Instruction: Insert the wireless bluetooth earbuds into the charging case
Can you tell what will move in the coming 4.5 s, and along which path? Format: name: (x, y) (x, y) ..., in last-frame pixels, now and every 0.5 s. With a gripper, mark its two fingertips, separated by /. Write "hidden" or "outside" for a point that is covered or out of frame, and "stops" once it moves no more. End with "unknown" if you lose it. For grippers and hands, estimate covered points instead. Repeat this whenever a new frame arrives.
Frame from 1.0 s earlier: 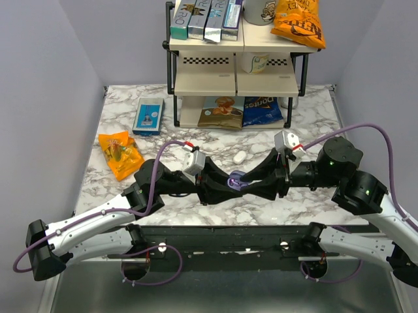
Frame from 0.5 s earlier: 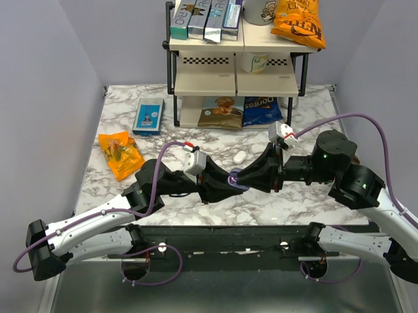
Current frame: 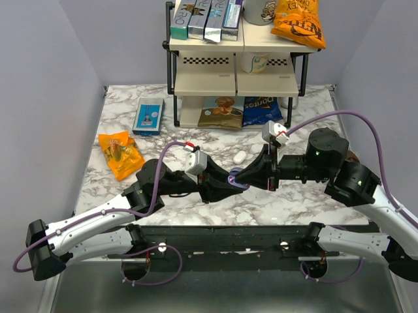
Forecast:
purple earbud charging case: (238, 179) (238, 177) (238, 181) (238, 181) (238, 181) (234, 173) (220, 160) hidden (213, 160) (213, 160)
robot's left gripper: (242, 182)/(243, 190) (242, 181)/(243, 189) (241, 184)/(242, 191) (241, 183)/(242, 191) (240, 181)/(242, 188) (241, 171)/(244, 176) (221, 163)/(226, 163) (218, 160)/(223, 160) (212, 161)/(220, 160) (187, 159)/(205, 157)
robot's right gripper: (235, 178)/(235, 178) (239, 184)/(240, 171) (243, 156)/(244, 155) (236, 166)/(237, 165) (236, 171)/(236, 170) (252, 154)/(258, 149) (250, 162)/(260, 158) stops

